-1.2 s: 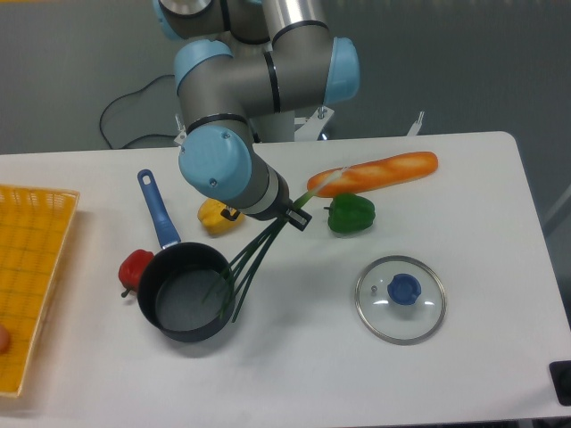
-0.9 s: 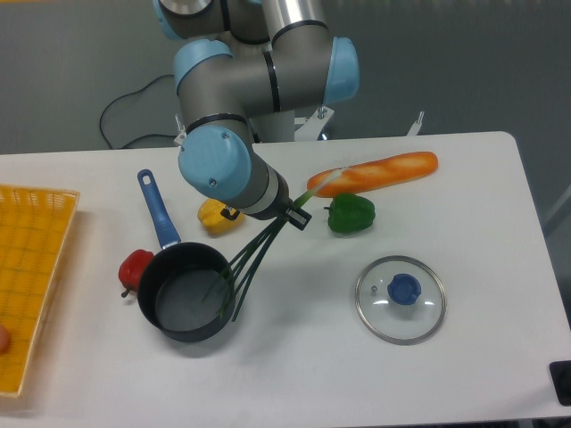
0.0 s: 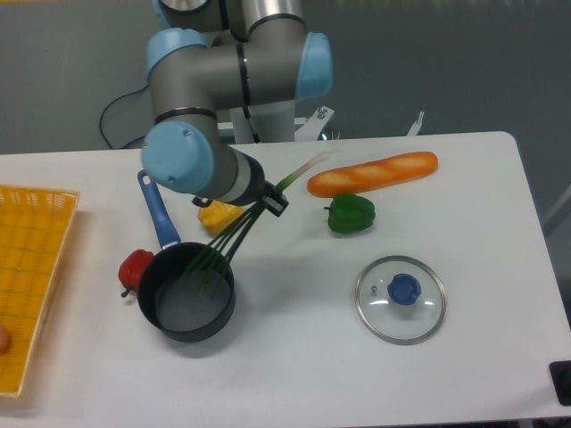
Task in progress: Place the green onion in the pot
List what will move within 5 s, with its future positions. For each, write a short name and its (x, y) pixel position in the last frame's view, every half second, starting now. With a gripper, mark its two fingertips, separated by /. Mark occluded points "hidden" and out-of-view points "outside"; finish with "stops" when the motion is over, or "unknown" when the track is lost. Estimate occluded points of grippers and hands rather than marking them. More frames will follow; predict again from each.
green onion: (251, 214) (226, 214) (219, 215) (217, 219) (215, 225) (211, 237) (209, 244) (207, 248) (204, 251) stops
gripper: (274, 193)/(274, 193) (251, 192)/(251, 192) (244, 191)/(244, 191) (240, 194)/(240, 194) (237, 198)/(237, 198) (234, 211)/(234, 211) (232, 216)/(232, 216) (229, 219)/(229, 219) (222, 221)/(222, 221) (222, 224)/(222, 224) (223, 227)/(223, 227)

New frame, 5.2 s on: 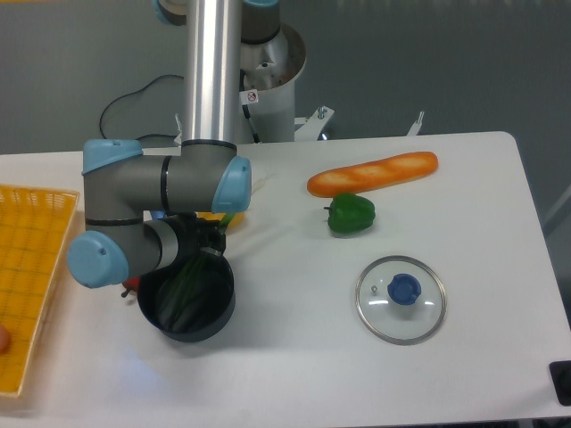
gripper: (221, 228)/(221, 228) (222, 221)/(222, 221) (222, 218)/(222, 218) (223, 223)/(223, 223) (223, 227)/(222, 226) (226, 229)/(220, 225) (231, 232)/(217, 224) (237, 239)/(200, 215) (235, 244)/(195, 223) (233, 254)/(190, 236) (231, 275)/(186, 258)

